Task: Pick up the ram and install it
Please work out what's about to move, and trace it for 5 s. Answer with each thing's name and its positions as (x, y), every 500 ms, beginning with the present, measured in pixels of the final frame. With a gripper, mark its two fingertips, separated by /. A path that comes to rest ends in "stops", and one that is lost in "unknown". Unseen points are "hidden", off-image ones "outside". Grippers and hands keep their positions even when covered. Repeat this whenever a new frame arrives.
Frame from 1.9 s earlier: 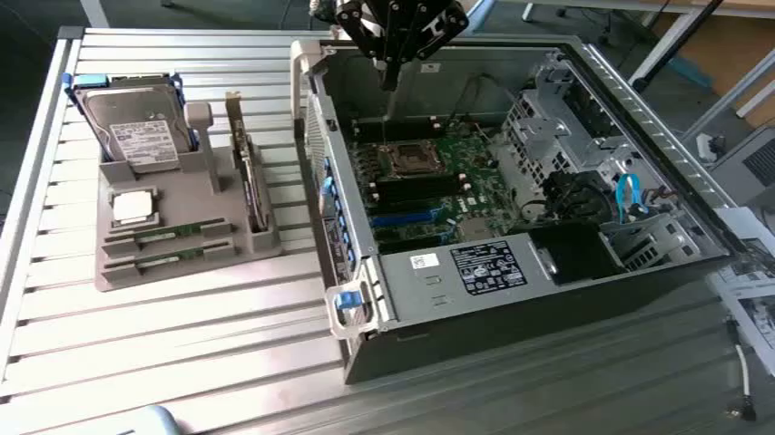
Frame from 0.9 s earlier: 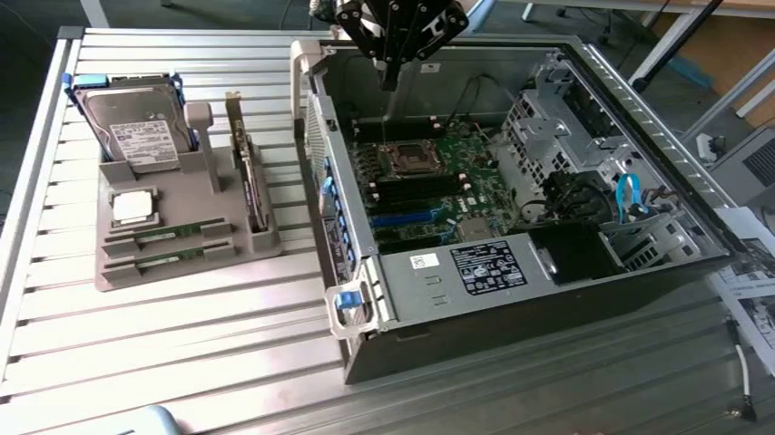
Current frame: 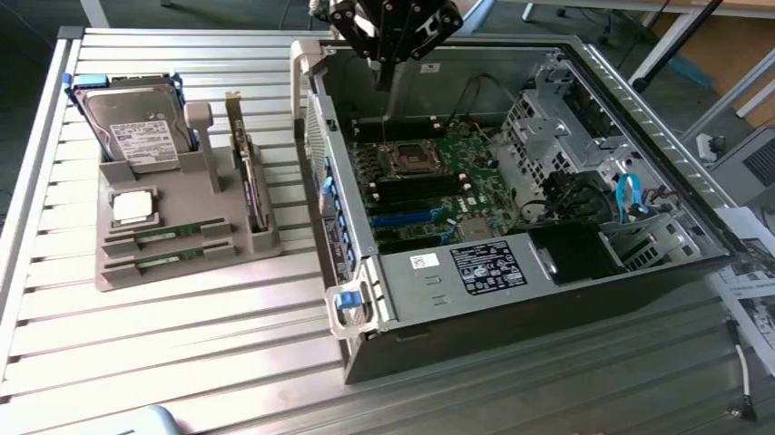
black robot gripper: (379, 89)/(386, 89) (374, 90)/(381, 90) (368, 90)/(376, 90) (363, 90)/(370, 90) (356, 91)/(364, 91) (349, 91)/(356, 91) (342, 91)/(349, 91) (334, 92)/(341, 92) (326, 92)/(334, 92) (318, 92)/(325, 92) (311, 92)/(318, 92)

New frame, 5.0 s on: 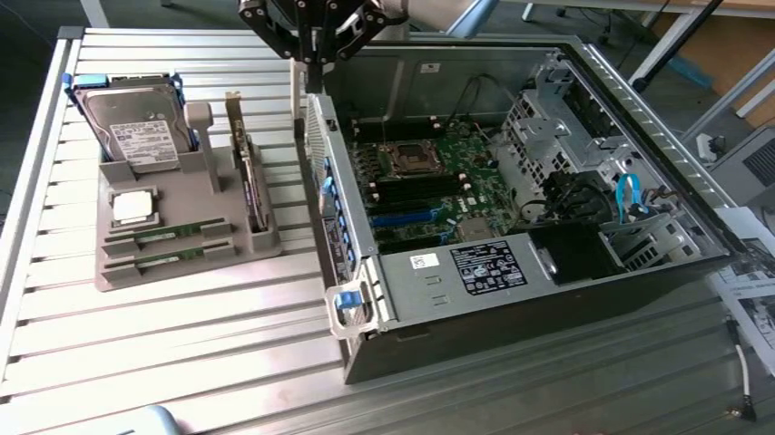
black robot gripper: (311, 92)/(318, 92) (304, 92)/(312, 92) (294, 93)/(302, 93) (286, 93)/(294, 93) (278, 93)/(286, 93) (270, 94)/(278, 94) (261, 94)/(270, 94) (253, 94)/(262, 94) (246, 95)/(254, 95) (238, 95)/(246, 95) (230, 95)/(239, 95)

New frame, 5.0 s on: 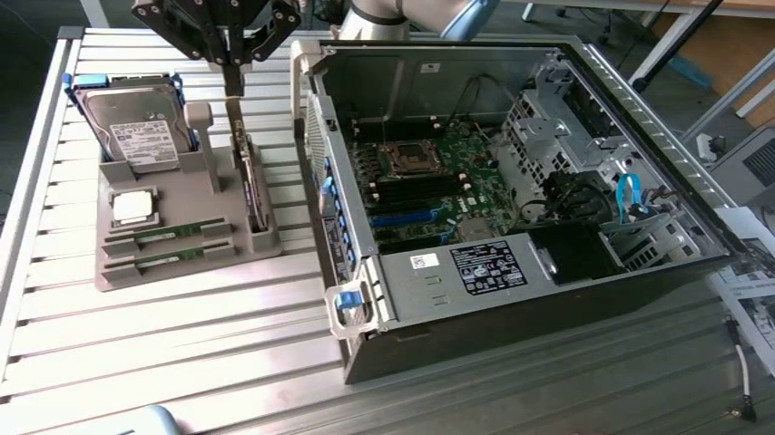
black robot gripper: (230, 95)/(239, 95) (222, 95)/(230, 95) (214, 96)/(222, 96) (204, 96)/(213, 96) (196, 97)/(205, 97) (188, 97)/(197, 97) (179, 97)/(187, 97) (167, 97)/(175, 97) (158, 98)/(166, 98) (149, 98)/(158, 98) (140, 99)/(148, 99)

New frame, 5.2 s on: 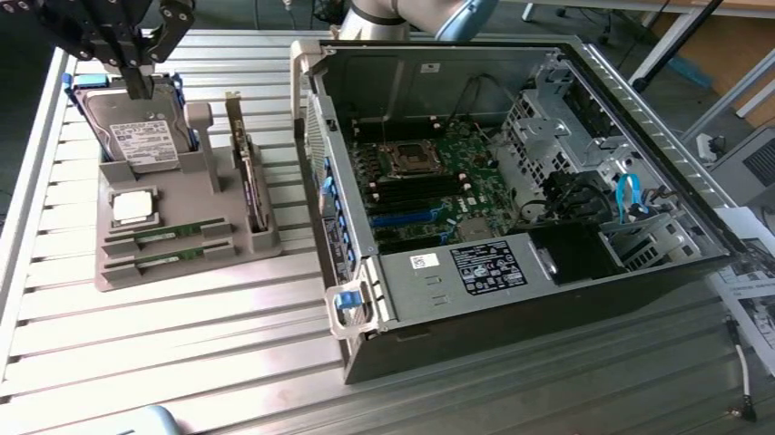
black robot gripper: (136, 99)/(144, 99) (126, 99)/(135, 99) (120, 100)/(129, 100) (119, 101)/(129, 101) (118, 102)/(128, 102) (118, 103)/(127, 103) stops

